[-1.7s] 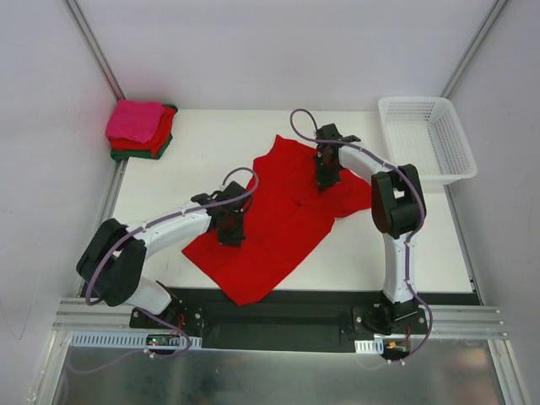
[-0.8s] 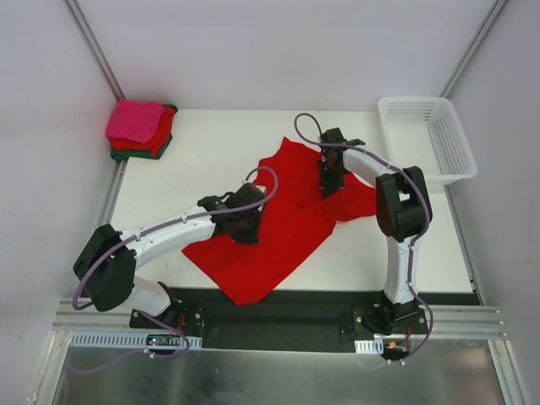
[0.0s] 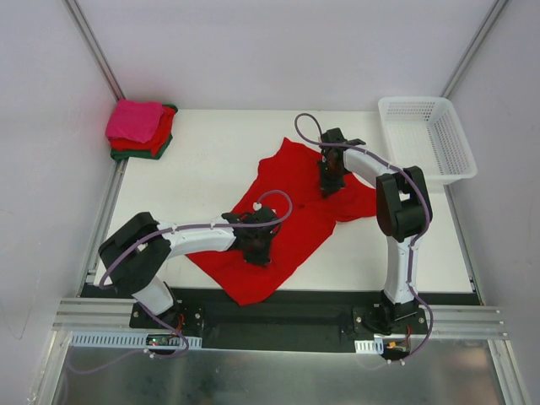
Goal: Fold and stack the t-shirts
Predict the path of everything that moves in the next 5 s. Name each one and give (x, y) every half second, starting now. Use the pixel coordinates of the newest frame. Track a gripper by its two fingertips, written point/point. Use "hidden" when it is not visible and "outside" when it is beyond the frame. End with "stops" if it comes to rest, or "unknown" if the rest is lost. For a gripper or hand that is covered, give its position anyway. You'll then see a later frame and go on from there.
red t-shirt: (278, 219) (284, 216) (289, 213) stops
robot's left gripper: (264, 265)/(264, 265) (243, 254)/(243, 254) (228, 238)/(228, 238) (220, 226)/(220, 226) (223, 215)/(223, 215) (223, 243)/(223, 243) (215, 253)/(216, 253) (216, 239)/(217, 239) (213, 230)/(213, 230) (207, 243)/(208, 243) (204, 253)/(204, 253)
robot's right gripper: (324, 197)/(324, 197) (325, 199)/(325, 199) (334, 211)/(335, 211) (339, 216)/(339, 216) (334, 207)/(335, 207) (327, 228)/(328, 228) (331, 232)/(332, 231) (334, 233)/(335, 233) (331, 231)/(332, 231) (326, 226)/(327, 226) (325, 228)/(326, 228)

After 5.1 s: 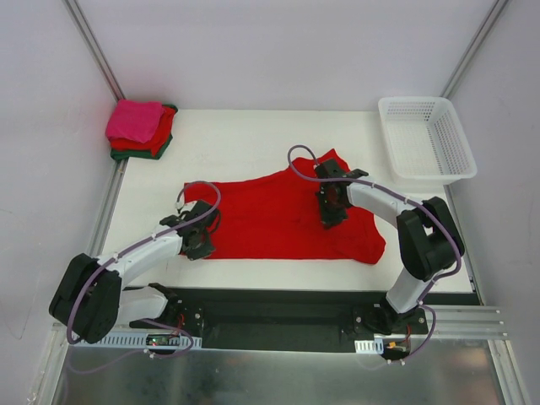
robot's left gripper: (204, 256)/(204, 256) (203, 259)/(203, 259) (197, 235)/(199, 234) (182, 209)/(207, 203) (186, 210)/(213, 204) (187, 213)/(215, 206) (189, 214)/(217, 208) (190, 215)/(219, 208) stops
robot's right gripper: (325, 228)/(326, 228) (325, 226)/(326, 226) (324, 217)/(325, 217) (322, 191)/(334, 190) (321, 162)/(338, 161) (324, 152)/(342, 153) (328, 150)/(344, 155) (317, 150)/(330, 156) (320, 158)/(320, 159) (324, 149)/(324, 150) (328, 163)/(333, 165)

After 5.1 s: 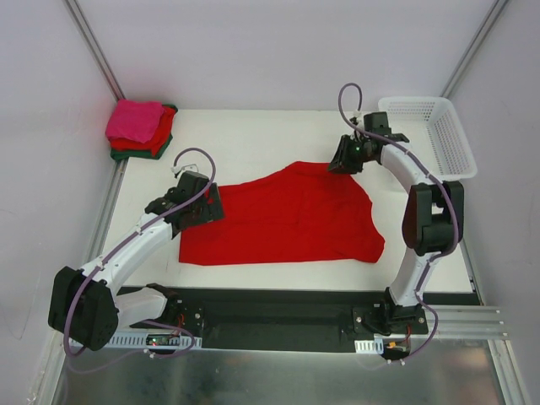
robot's left gripper: (190, 219)/(219, 213) (190, 220)/(219, 214) (189, 220)/(218, 214) (189, 220)/(218, 214) (189, 220)/(218, 214) (190, 221)/(218, 215) (190, 221)/(218, 215) (189, 221)/(218, 215) (189, 220)/(218, 214) (171, 214)/(199, 204) (173, 203)/(193, 194)
robot's right gripper: (327, 170)/(332, 172) (332, 186)/(340, 187) (342, 170)/(353, 173) (347, 169)/(357, 173) (345, 162)/(354, 167) (344, 160)/(353, 166) (342, 162)/(350, 168) (345, 164)/(348, 166) (346, 165)/(346, 165) (344, 164)/(344, 164) (343, 161)/(343, 161)

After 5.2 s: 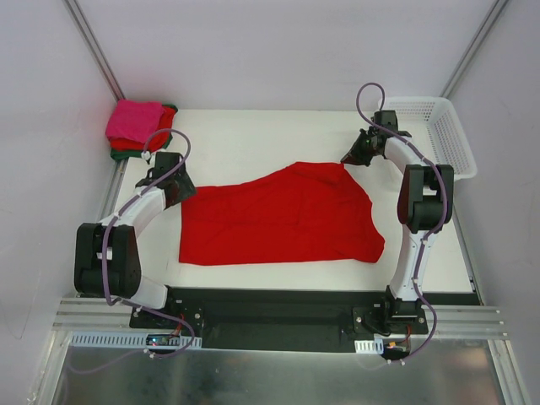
red t-shirt: (287, 219) (287, 219) (287, 219) (287, 219) (287, 219) (287, 218) (287, 218) (285, 221) (284, 224) (283, 228) (283, 230)
robot's left gripper: (173, 201)/(190, 192) (179, 200)/(190, 195) (177, 202)/(187, 196) (181, 197)/(184, 195) (183, 196)/(184, 196) (183, 191)/(183, 191) (180, 191)/(181, 191) (182, 195)/(182, 195) (176, 195)/(176, 195) (173, 197)/(173, 197) (174, 203)/(174, 203)
robot's right gripper: (343, 161)/(343, 161) (343, 161)/(343, 161) (343, 162)/(343, 162) (343, 162)/(343, 162) (343, 163)/(343, 163) (348, 149)/(348, 149) (353, 147)/(353, 147) (363, 152)/(363, 152) (366, 180)/(366, 180) (375, 187)/(375, 187) (379, 194)/(379, 194)

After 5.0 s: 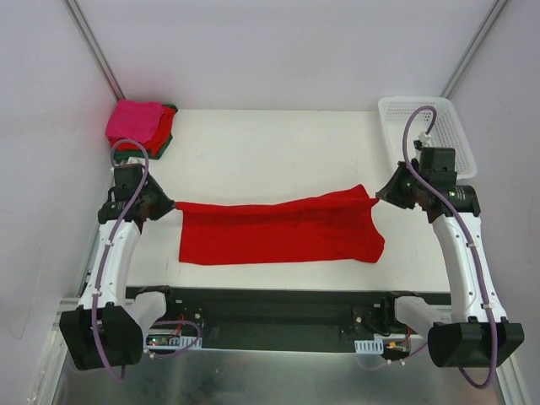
robot's left gripper: (175, 204)/(175, 204) (181, 216)/(181, 216) (181, 224)/(181, 224) (179, 229)/(180, 228) (183, 233)/(183, 233) (185, 238)/(186, 238) (184, 243)/(184, 243) (183, 249)/(186, 244) (178, 245)/(184, 234) (202, 219)/(210, 213) (282, 211)/(299, 215)
robot's right gripper: (379, 195)/(379, 195) (377, 210)/(377, 210) (378, 217)/(378, 217) (380, 221)/(380, 221) (379, 228)/(379, 228) (376, 238)/(376, 238) (374, 243)/(374, 243) (365, 240)/(381, 248) (363, 239)/(381, 247) (360, 236)/(377, 244) (367, 231)/(384, 241)

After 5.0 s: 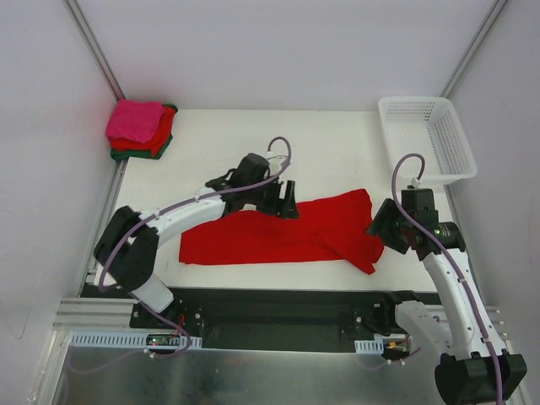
robot's left gripper: (282, 211)/(299, 215) (317, 212)/(332, 221) (317, 224)/(328, 232) (320, 231)/(328, 237) (325, 235)/(325, 235) (326, 229)/(326, 229) (326, 226)/(327, 226) (319, 231)/(330, 237) (326, 227)/(337, 233) (326, 231)/(334, 236) (332, 231)/(334, 232)
robot's right gripper: (367, 231)/(384, 241) (383, 214)/(404, 229) (385, 215)/(405, 230) (386, 216)/(407, 231) (385, 218)/(406, 233) (382, 221)/(403, 236) (380, 222)/(401, 237) (380, 223)/(401, 237) stops

